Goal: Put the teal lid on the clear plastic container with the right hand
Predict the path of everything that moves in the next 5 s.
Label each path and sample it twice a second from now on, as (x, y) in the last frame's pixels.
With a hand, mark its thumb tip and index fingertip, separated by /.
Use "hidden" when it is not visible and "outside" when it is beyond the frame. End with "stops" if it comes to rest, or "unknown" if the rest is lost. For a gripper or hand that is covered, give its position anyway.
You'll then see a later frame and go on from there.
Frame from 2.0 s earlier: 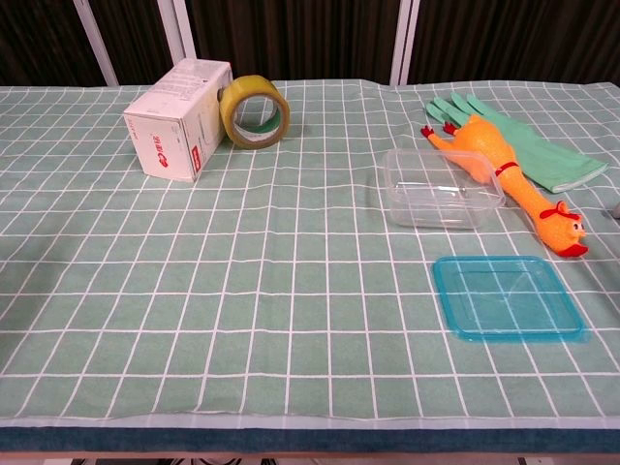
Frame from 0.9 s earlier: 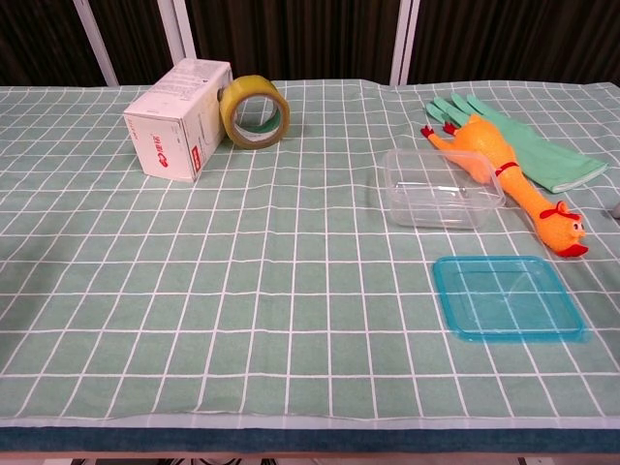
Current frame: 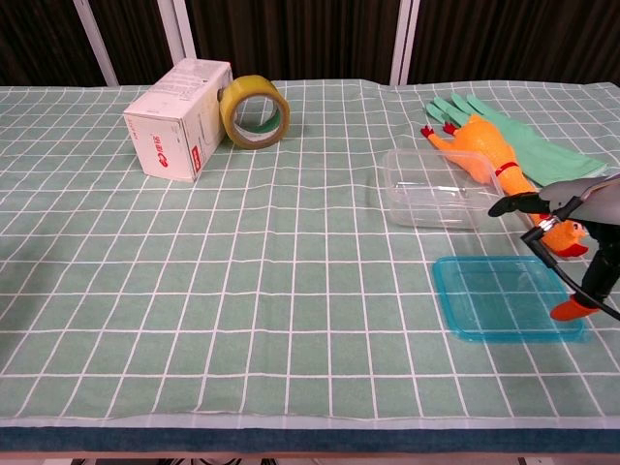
five-fingered robot hand: (551, 315)/(488, 213) (521, 321)/(465, 221) (535, 332)/(477, 231) (531, 334)/(476, 233) (529, 335)/(475, 234) (528, 338)/(474, 237) (522, 344)/(469, 242) (524, 345)/(471, 243) (522, 345)/(469, 244) (519, 345)/(467, 242) (513, 343)/(466, 237)

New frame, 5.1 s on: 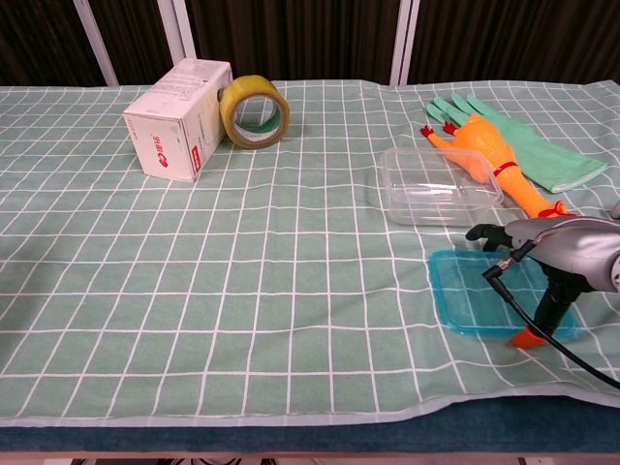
teal plastic lid: (501, 294) (492, 284) (506, 272) (550, 175) (514, 123) (473, 128) (449, 151) (435, 155) (430, 169) stops
five-fingered robot hand: (511, 342)/(466, 236) (503, 334)/(460, 227) (520, 324)/(472, 212) (575, 230)/(518, 112) (531, 165)/(481, 64) (482, 164)/(442, 85) (455, 185)/(423, 108) (440, 190)/(416, 113) (431, 202)/(407, 126) (433, 205)/(405, 130) (435, 201)/(405, 125)

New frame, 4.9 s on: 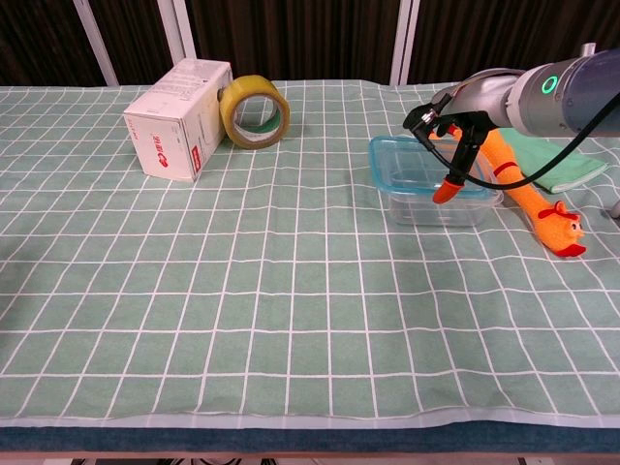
teal plastic lid: (431, 167) (435, 169) (439, 171) (440, 171) (439, 171) (434, 170) (437, 169) (445, 167) (449, 170) (443, 168) (439, 169)
five-fingered robot hand: (434, 201)/(404, 125) (441, 202)/(409, 128) (446, 203)/(413, 131) (446, 203)/(414, 131) (444, 203)/(412, 131) (439, 202)/(408, 130) (443, 201)/(412, 129) (453, 200)/(422, 129) (454, 204)/(425, 133) (448, 201)/(419, 129) (444, 202)/(416, 130)

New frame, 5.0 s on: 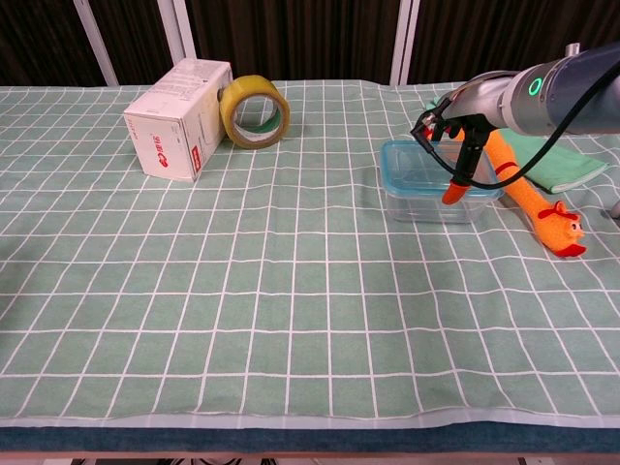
five-fingered robot hand: (444, 202)/(416, 130) (442, 203)/(414, 131) (445, 205)/(417, 134) (450, 203)/(422, 134) (459, 184)/(431, 112) (469, 115)/(462, 101) (484, 121)/(482, 116) (485, 128)/(488, 122) (496, 163)/(500, 157) (484, 173)/(487, 168) (479, 182)/(482, 177)

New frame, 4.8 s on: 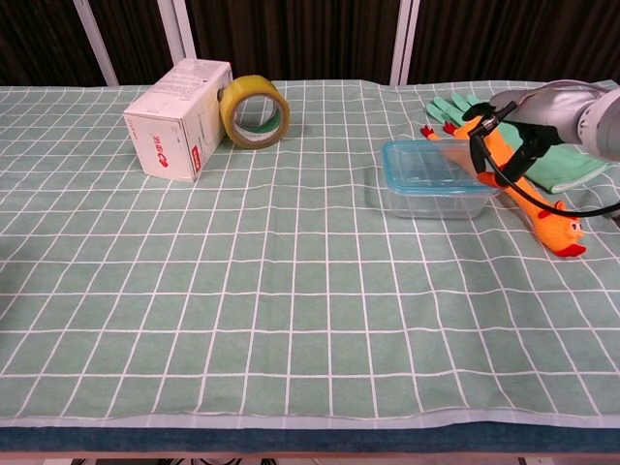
five-fingered robot hand: (478, 177)/(480, 172) (481, 189)/(483, 184) (477, 190)/(479, 185) (472, 160)/(475, 154) (463, 108)/(467, 102) (444, 126)/(448, 121) (448, 138)/(451, 133) (449, 144)/(453, 139) (449, 146)/(452, 141) (449, 149)/(451, 144) (449, 152)/(453, 148)

